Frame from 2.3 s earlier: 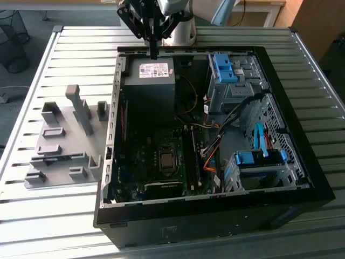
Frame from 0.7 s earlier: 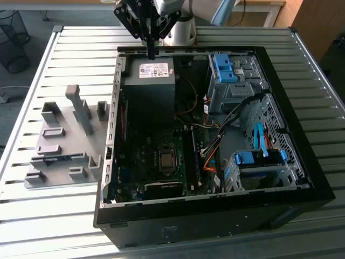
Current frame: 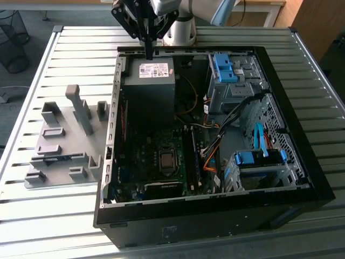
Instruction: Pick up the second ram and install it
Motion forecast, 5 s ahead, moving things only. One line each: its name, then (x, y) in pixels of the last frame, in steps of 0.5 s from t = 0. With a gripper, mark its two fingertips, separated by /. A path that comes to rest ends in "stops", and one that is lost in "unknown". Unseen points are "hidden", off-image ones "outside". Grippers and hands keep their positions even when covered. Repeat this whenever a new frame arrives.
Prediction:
black two-finger robot gripper: (148, 59)/(151, 59) (147, 59)/(150, 59) (146, 59)/(149, 59) (145, 59)/(148, 59) (144, 59)/(147, 59) (143, 59)/(146, 59) (142, 59)/(146, 59) (141, 59)/(144, 59) stops

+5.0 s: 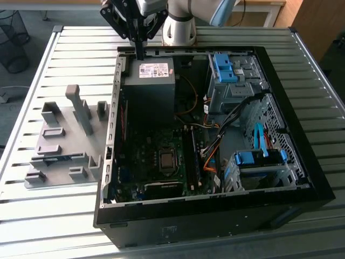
black two-finger robot gripper: (139, 59)/(142, 59) (138, 59)/(141, 59) (137, 59)/(140, 59) (137, 59)/(140, 59) (136, 59)/(139, 59) (135, 59)/(138, 59) (134, 59)/(137, 59) (134, 59)/(137, 59) stops

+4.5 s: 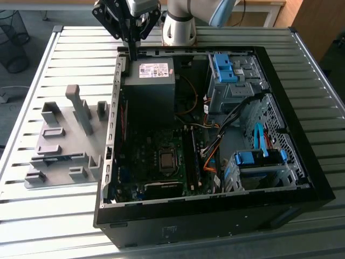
black two-finger robot gripper: (132, 59)/(135, 59) (131, 59)/(135, 59) (131, 60)/(134, 60) (130, 60)/(133, 60) (129, 60)/(132, 60) (128, 60)/(131, 60) (127, 60)/(130, 60) (126, 60)/(130, 60) (125, 60)/(129, 60) stops

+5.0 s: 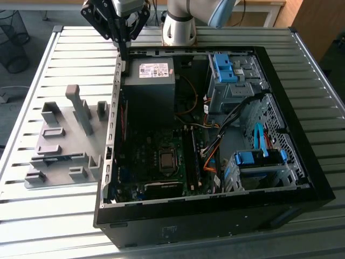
black two-finger robot gripper: (123, 60)/(127, 60) (122, 60)/(126, 60) (121, 60)/(124, 60) (120, 60)/(123, 60) (119, 60)/(122, 60) (118, 60)/(122, 60) (117, 60)/(121, 60) (116, 60)/(120, 60) (115, 60)/(119, 60) stops

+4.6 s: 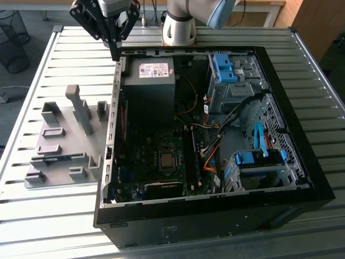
black two-finger robot gripper: (114, 60)/(118, 60) (113, 60)/(117, 60) (112, 60)/(116, 60) (112, 60)/(115, 60) (111, 60)/(114, 60) (109, 60)/(112, 60) (108, 60)/(111, 60) (107, 60)/(111, 60) stops

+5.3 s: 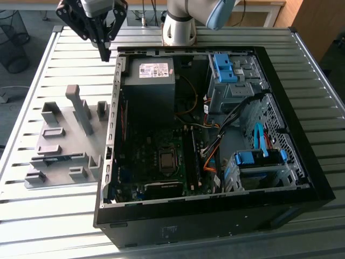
black two-finger robot gripper: (103, 60)/(107, 60) (102, 61)/(106, 61) (101, 61)/(105, 61) (100, 61)/(103, 61) (99, 61)/(102, 61) (98, 61)/(101, 61) (97, 61)/(100, 61) (96, 61)/(99, 61) (95, 61)/(98, 61) stops

